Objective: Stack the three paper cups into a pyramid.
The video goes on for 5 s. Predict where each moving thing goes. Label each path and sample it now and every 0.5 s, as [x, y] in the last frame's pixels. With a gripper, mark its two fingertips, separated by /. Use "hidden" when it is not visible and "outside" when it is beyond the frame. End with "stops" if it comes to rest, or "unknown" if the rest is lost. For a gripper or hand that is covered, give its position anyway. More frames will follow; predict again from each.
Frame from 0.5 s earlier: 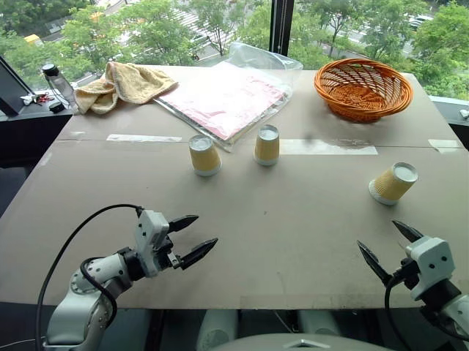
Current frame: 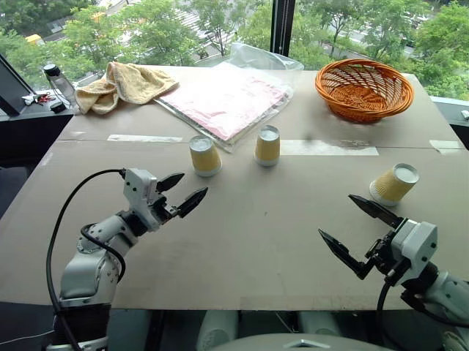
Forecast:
yellow paper cup: [205, 156] [210, 156] [215, 156] [241, 188] [239, 194] [239, 194] [239, 194] [236, 195] [236, 195] [236, 195] [232, 195]
yellow paper cup: [393, 184] [393, 184] [393, 184] [393, 184] [393, 184] [393, 184] [389, 183] [323, 174] [271, 197] [269, 201] [265, 202]
left gripper: [185, 173]/[208, 187] [195, 156]/[215, 169] [204, 140]/[221, 150] [234, 167]/[247, 187] [229, 170]/[242, 195] [231, 179]/[240, 213] [229, 182]/[241, 216] [193, 192]/[197, 229] [176, 202]/[180, 237] [174, 173]/[188, 197] [185, 161]/[198, 178]
right gripper: [318, 229]/[348, 195] [316, 236]/[347, 200] [314, 243]/[347, 204] [314, 247]/[347, 211] [329, 223]/[367, 196] [385, 173]/[410, 174] [386, 170]/[410, 170] [316, 168]/[336, 153] [262, 197]/[275, 174] [257, 200]/[274, 165] [274, 149]/[295, 124]

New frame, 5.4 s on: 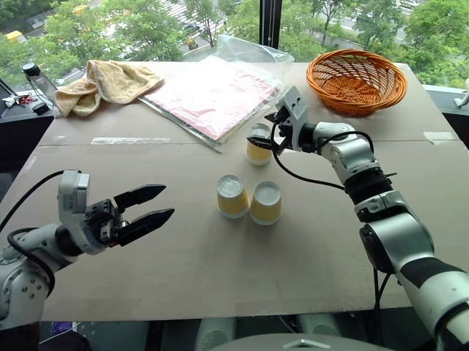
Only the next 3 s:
yellow paper cup: [258, 145] [262, 135] [256, 146] [246, 170] [247, 173] stops
left gripper: [166, 186]/[174, 209] [158, 193]/[169, 219] [141, 210]/[144, 240] [141, 205]/[142, 236] [129, 185]/[130, 214] [134, 167]/[138, 195] [148, 147]/[150, 172]
right gripper: [246, 138]/[264, 116] [250, 135]/[268, 118] [244, 155]/[259, 115] [234, 180]/[247, 144] [233, 183]/[247, 147] [239, 188]/[249, 146] [296, 190]/[313, 146]

